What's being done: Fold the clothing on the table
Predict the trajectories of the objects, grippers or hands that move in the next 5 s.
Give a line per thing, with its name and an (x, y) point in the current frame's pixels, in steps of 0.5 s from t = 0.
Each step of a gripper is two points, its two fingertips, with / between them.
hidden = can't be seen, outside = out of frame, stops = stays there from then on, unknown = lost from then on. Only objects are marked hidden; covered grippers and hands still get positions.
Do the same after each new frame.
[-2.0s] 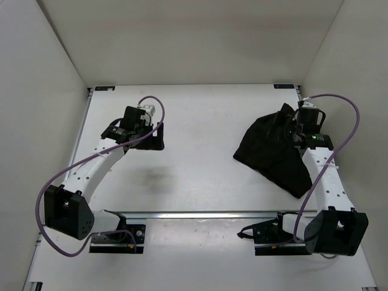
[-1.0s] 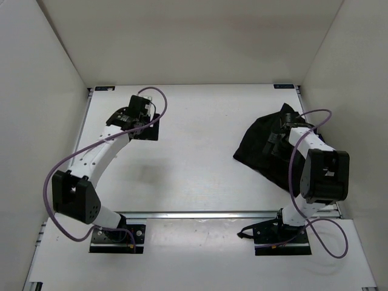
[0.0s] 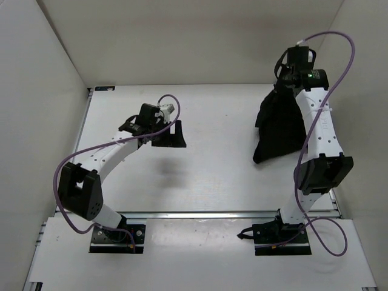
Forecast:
black pleated skirt: (281, 126) (268, 122) (259, 121) (257, 123) (256, 123) (257, 123) (252, 125) (221, 102) (207, 124) (208, 146) (213, 73)
robot's left gripper: (169, 145)/(185, 145) (205, 141)/(209, 130) (214, 152)/(213, 136) (215, 152)/(211, 137) (209, 151)/(207, 138) (211, 144)/(211, 139) (197, 127)/(197, 127) (169, 61)/(169, 61) (160, 137)/(160, 137) (161, 168)/(161, 168) (159, 62)/(159, 62)
robot's right gripper: (279, 92)/(280, 92) (273, 85)/(274, 85) (270, 81)/(272, 81) (262, 85)/(264, 86) (259, 86)/(261, 86) (258, 86)/(260, 86) (280, 94)/(281, 94) (267, 59)/(268, 59) (247, 142)/(248, 142) (246, 167)/(247, 167) (263, 54)/(264, 54)

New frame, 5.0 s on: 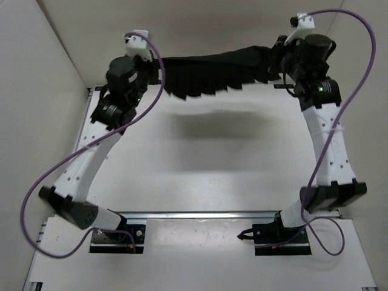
black pleated skirt: (213, 72) (208, 142) (207, 152) (208, 138) (210, 146) (212, 154) (212, 155) (212, 155) (212, 155) (210, 154) (203, 150)
robot's left gripper: (157, 60)/(157, 60) (159, 159)/(159, 159) (157, 168)/(157, 168) (162, 146)/(162, 146) (166, 156)/(166, 156) (171, 173)/(171, 173) (171, 175)/(171, 175) (170, 176)/(170, 176) (169, 174)/(169, 174) (169, 176)/(169, 176) (165, 177)/(165, 177)
robot's right gripper: (264, 55)/(265, 55) (246, 162)/(247, 162) (243, 173)/(244, 173) (246, 147)/(247, 147) (245, 157)/(246, 158) (243, 182)/(246, 183) (238, 190)/(246, 193) (242, 197)/(244, 198) (243, 192)/(248, 194) (245, 191)/(246, 192) (242, 170)/(243, 171)

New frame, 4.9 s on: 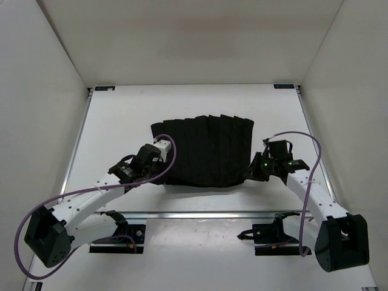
black pleated skirt: (205, 152) (200, 148) (202, 151) (202, 142) (204, 120) (207, 125) (204, 142) (202, 154) stops
robot's left gripper: (167, 178)/(167, 178) (164, 163)/(164, 163) (160, 168)/(160, 168) (159, 146)/(159, 146) (167, 119)/(167, 119) (165, 136)/(165, 136) (156, 141)/(156, 141) (162, 144)/(162, 144) (152, 132)/(168, 133) (164, 165)/(164, 165) (164, 165)/(164, 165)
robot's right gripper: (243, 176)/(244, 176) (239, 148)/(240, 148) (240, 171)/(241, 171) (237, 144)/(238, 144) (234, 114)/(235, 114) (241, 138)/(243, 138) (241, 142)/(242, 142) (235, 135)/(240, 136) (235, 128)/(250, 131) (241, 151)/(257, 156) (242, 154)/(250, 155)

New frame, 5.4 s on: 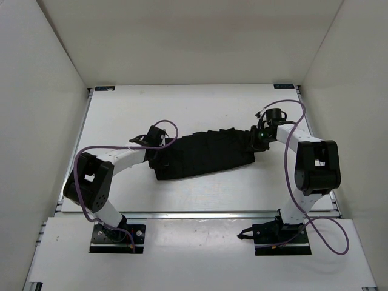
black pleated skirt: (202, 153) (202, 153) (204, 150) (209, 144) (212, 140) (209, 143) (204, 144) (201, 144) stops
robot's left gripper: (165, 168)/(165, 168) (165, 168)/(165, 168) (165, 168)/(165, 168) (189, 160)/(189, 160) (204, 155)/(204, 155) (203, 155)/(203, 155) (195, 156)/(195, 156) (174, 141)/(174, 141) (196, 160)/(196, 160) (189, 170)/(189, 170) (161, 143)/(176, 138)
robot's right gripper: (246, 151)/(249, 151) (243, 151)/(256, 153) (247, 153)/(248, 154) (239, 125)/(240, 126) (206, 139)/(207, 138) (203, 153)/(204, 152) (197, 143)/(207, 143) (212, 135)/(212, 135) (210, 138)/(210, 139) (215, 144)/(215, 144) (226, 118)/(238, 119)

